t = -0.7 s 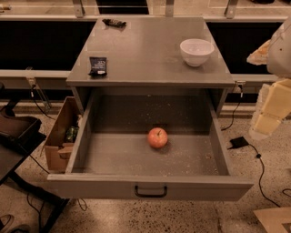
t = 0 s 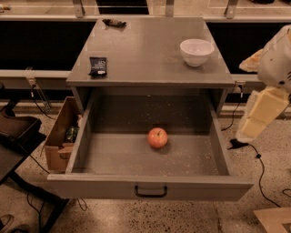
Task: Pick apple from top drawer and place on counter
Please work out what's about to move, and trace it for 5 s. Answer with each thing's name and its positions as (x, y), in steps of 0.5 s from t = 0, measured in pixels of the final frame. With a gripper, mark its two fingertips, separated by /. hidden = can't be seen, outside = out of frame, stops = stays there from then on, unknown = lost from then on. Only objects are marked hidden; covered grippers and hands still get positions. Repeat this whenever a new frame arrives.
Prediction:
robot gripper: (243, 139)/(241, 66) (200, 157)/(204, 99) (162, 157)/(175, 111) (154, 147)/(172, 105) (151, 144)/(171, 103) (152, 144)/(170, 104) (155, 146)/(171, 107) (160, 149)/(174, 112) (154, 150)/(165, 119) (149, 148)/(156, 125) (148, 145)/(155, 125)

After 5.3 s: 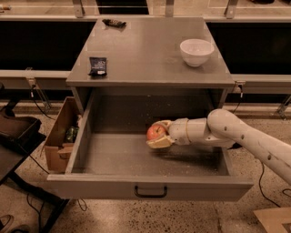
red apple: (156, 134) (158, 110) (164, 74) (167, 52) (171, 31) (170, 20) (160, 32) (152, 40) (148, 41) stops
robot gripper: (148, 143)/(154, 124) (150, 120)/(155, 101) (156, 86)/(161, 64) (158, 62)/(164, 44) (159, 38)/(167, 23) (158, 25)/(166, 14) (149, 35)/(156, 25) (142, 43)/(149, 34) (139, 45)/(146, 36) (137, 46)/(147, 35) (134, 50)/(151, 33)

